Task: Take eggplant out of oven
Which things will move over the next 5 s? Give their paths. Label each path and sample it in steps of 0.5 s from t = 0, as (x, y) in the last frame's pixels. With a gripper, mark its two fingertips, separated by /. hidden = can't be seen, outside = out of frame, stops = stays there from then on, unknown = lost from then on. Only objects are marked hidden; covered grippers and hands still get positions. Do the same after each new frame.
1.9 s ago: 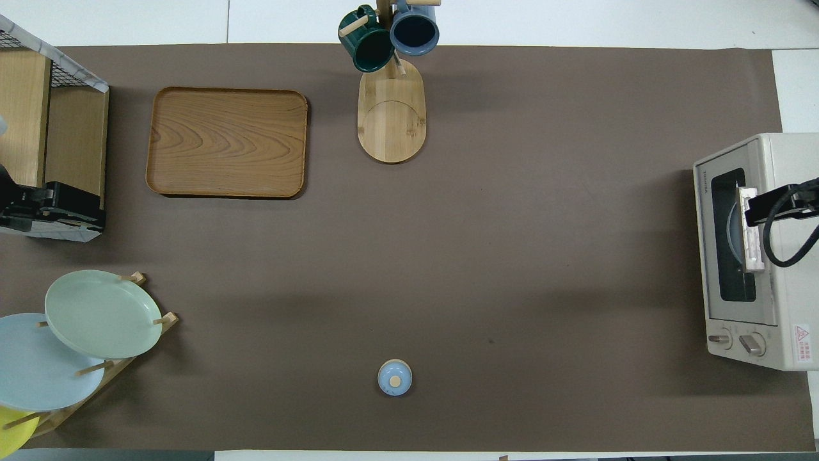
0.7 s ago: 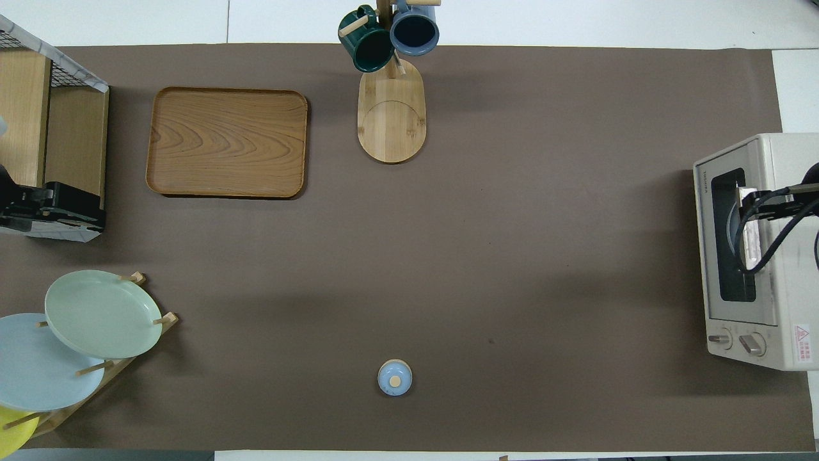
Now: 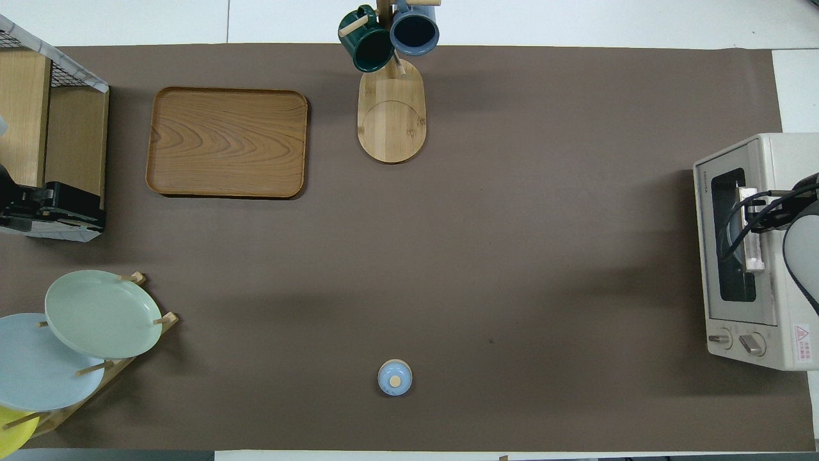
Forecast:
toaster oven door: (736, 236) (735, 236) (691, 237) (665, 241) stops
light blue plate: (765, 236) (765, 236) hidden hidden hidden hidden (723, 237) hidden hidden hidden (409, 253)
robot's right gripper: (757, 225)/(756, 225) (751, 228)/(750, 228) (662, 220)/(662, 220) (614, 225)/(614, 225) (610, 221)/(610, 221) (655, 214)/(632, 213) (686, 233)/(664, 231) (677, 233)/(673, 233) (616, 224)/(614, 224) (477, 238)/(475, 238) (365, 250)/(364, 249)

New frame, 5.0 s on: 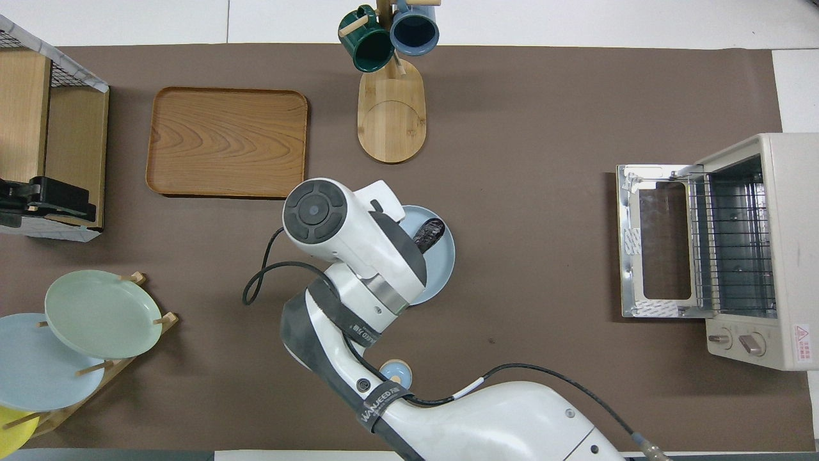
toaster oven door: (663, 241) (663, 241) (663, 241) (663, 241) (663, 241) (663, 241) (686, 238) (723, 236) (735, 236) stops
dark purple eggplant: (412, 251) (406, 257) (401, 264) (407, 263) (408, 264) (408, 264) (408, 262) (328, 213) (216, 159) (224, 127) (223, 129)
robot's left gripper: (85, 212)/(14, 218) (91, 209)/(22, 215) (159, 213)/(94, 210) (347, 233)/(292, 243) (414, 244)/(377, 273) (417, 242)/(387, 274) (409, 252)/(399, 263) (333, 196)/(317, 204) (221, 157)/(204, 161) (229, 123)/(214, 126) (231, 124)/(207, 127)
robot's right gripper: (364, 252)/(362, 251) (376, 244)/(362, 241) (496, 201)/(495, 201) (567, 222)/(566, 222) (608, 232)/(608, 232) (614, 232)/(613, 232) (644, 225)/(643, 225) (724, 220)/(723, 220) (761, 230)/(760, 230) (772, 220)/(738, 222) (790, 220)/(723, 225)

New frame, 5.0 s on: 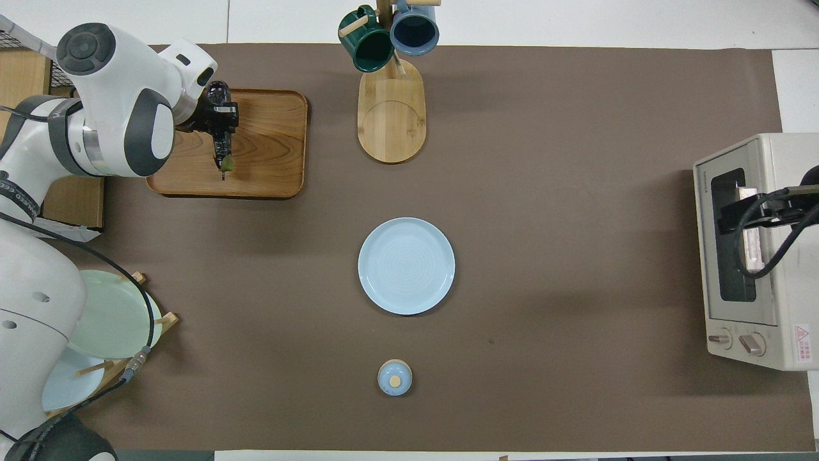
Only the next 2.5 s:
robot's left gripper: (232, 124)/(206, 127) (209, 103)/(160, 111) (135, 130)/(69, 139) (116, 202)/(43, 211) (116, 218)/(46, 230) (119, 212)/(48, 222)
robot's right gripper: (789, 220)/(723, 225) (793, 216)/(727, 220) (796, 212)/(728, 216) (802, 204)/(734, 208) (801, 201)/(733, 205) (794, 201)/(727, 205)

